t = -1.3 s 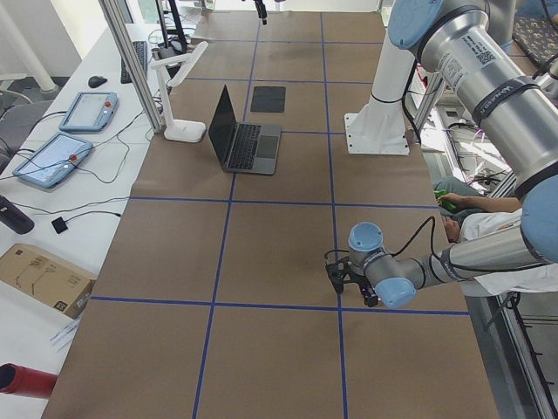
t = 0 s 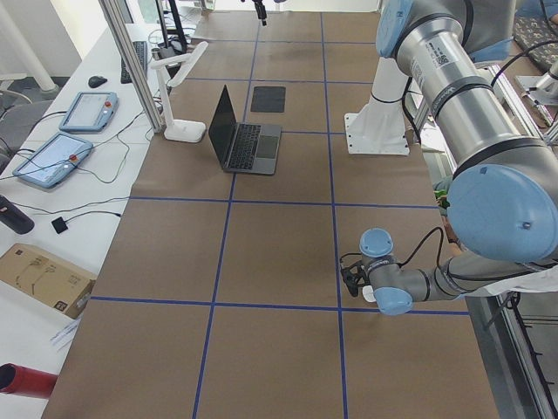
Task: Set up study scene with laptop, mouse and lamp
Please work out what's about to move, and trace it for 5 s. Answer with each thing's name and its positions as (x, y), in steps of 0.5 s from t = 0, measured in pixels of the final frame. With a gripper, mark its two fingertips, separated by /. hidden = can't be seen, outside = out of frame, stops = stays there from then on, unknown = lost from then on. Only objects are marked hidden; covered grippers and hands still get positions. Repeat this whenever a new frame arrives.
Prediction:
white computer mouse: (379, 293) (379, 293) (379, 293) (378, 286) (374, 262) (357, 231) (335, 197) (312, 162) (296, 135) (281, 111) (272, 101)
robot's left gripper: (384, 303)/(372, 279) (386, 303)/(375, 281) (386, 301)/(377, 281) (385, 294)/(377, 278) (381, 266)/(374, 250) (366, 233)/(362, 218) (340, 202)/(338, 188) (314, 170)/(314, 159) (296, 138)/(296, 128) (282, 115)/(282, 107) (272, 105)/(272, 98)

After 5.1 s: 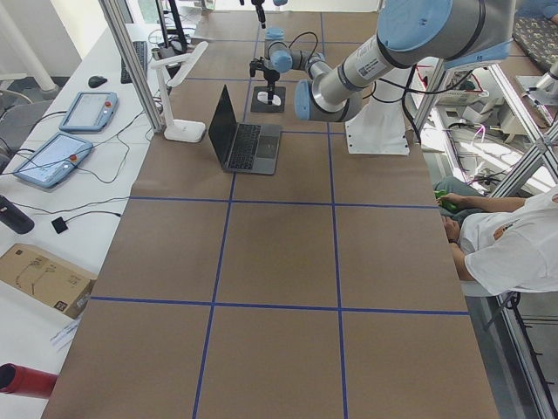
robot's left gripper: (271, 105)/(271, 97) (272, 104)/(272, 97) (274, 104)/(273, 96) (275, 105)/(274, 97) (275, 105)/(274, 97) (275, 101)/(274, 89) (276, 114)/(277, 100) (273, 153)/(278, 136) (257, 217)/(268, 197) (248, 273)/(261, 248) (246, 282)/(257, 256)

